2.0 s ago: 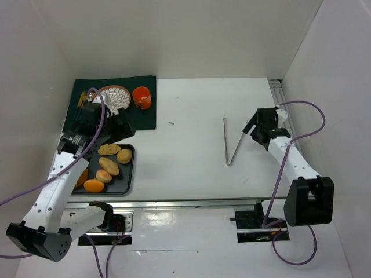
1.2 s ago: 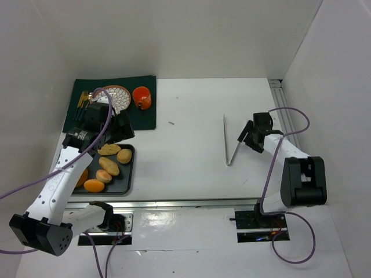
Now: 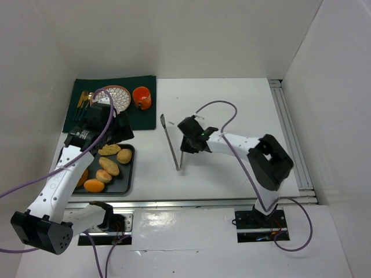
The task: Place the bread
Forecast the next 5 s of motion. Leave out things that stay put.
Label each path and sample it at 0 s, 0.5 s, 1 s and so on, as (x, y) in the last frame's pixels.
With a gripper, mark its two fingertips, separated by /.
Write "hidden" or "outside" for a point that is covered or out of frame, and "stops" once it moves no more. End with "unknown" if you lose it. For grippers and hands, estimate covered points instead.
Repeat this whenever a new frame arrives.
metal tongs: (176, 143) (171, 148) (172, 149) (173, 149) (173, 148) (161, 147) (131, 174) (131, 180) (125, 166) (121, 163) (122, 162)
robot's left gripper: (112, 138)/(131, 133) (113, 139)/(133, 134) (150, 154)/(168, 153) (160, 162)/(178, 162) (165, 155)/(179, 155) (159, 151)/(162, 151) (128, 179)/(135, 177) (128, 189)/(137, 185) (124, 167)/(132, 162) (113, 170)/(123, 164) (116, 172)/(127, 166)
robot's right gripper: (183, 149)/(184, 149) (167, 148)/(185, 153) (211, 119)/(229, 128) (222, 121)/(241, 131) (226, 127)/(244, 137) stops

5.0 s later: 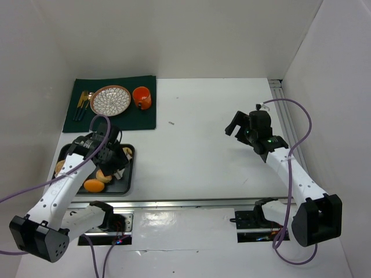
metal tongs: (122, 163) (117, 155) (112, 117) (111, 106) (110, 106) (98, 131) (101, 153) (102, 166) (104, 173) (103, 166) (102, 123)
round bread bun: (125, 155) (121, 147) (114, 109) hidden (114, 107) stops
oblong bread loaf: hidden (109, 166) (109, 166) (109, 166) (109, 166) (109, 166) (109, 166) (109, 166) (108, 166) (109, 162) (106, 115)
robot's left gripper: (116, 172)/(127, 166) (114, 162)/(120, 158) (110, 124)/(115, 121) (110, 115)/(119, 109) (105, 109)/(115, 102) (93, 143)/(104, 136) (98, 163)/(108, 156) (98, 174)/(107, 166) (101, 181)/(108, 175) (101, 172)/(105, 169) (96, 131)/(100, 127)
robot's right gripper: (227, 129)/(244, 137) (226, 130)/(243, 138) (224, 131)/(241, 139) (222, 132)/(238, 140) (217, 131)/(234, 139) (212, 131)/(229, 138) (210, 131)/(227, 138) stops

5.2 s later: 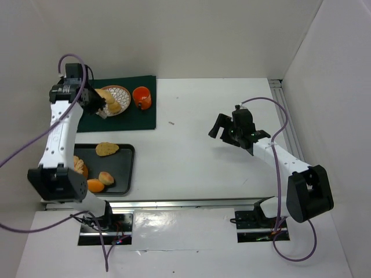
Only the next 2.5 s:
metal tongs: (101, 105) (109, 96) (110, 94) (122, 103) (156, 130) (168, 155)
oblong bread loaf: (104, 96) (111, 92) (116, 95) stops
robot's left gripper: (99, 109)/(103, 106) (110, 98)/(113, 96) (107, 97)/(114, 91) (129, 102)/(134, 100) (154, 135)/(160, 136) (155, 154)/(172, 156)
robot's right gripper: (210, 133)/(226, 139) (211, 134)/(228, 140) (212, 135)/(229, 142) (215, 134)/(232, 141) (223, 130)/(241, 138) (223, 130)/(241, 138)

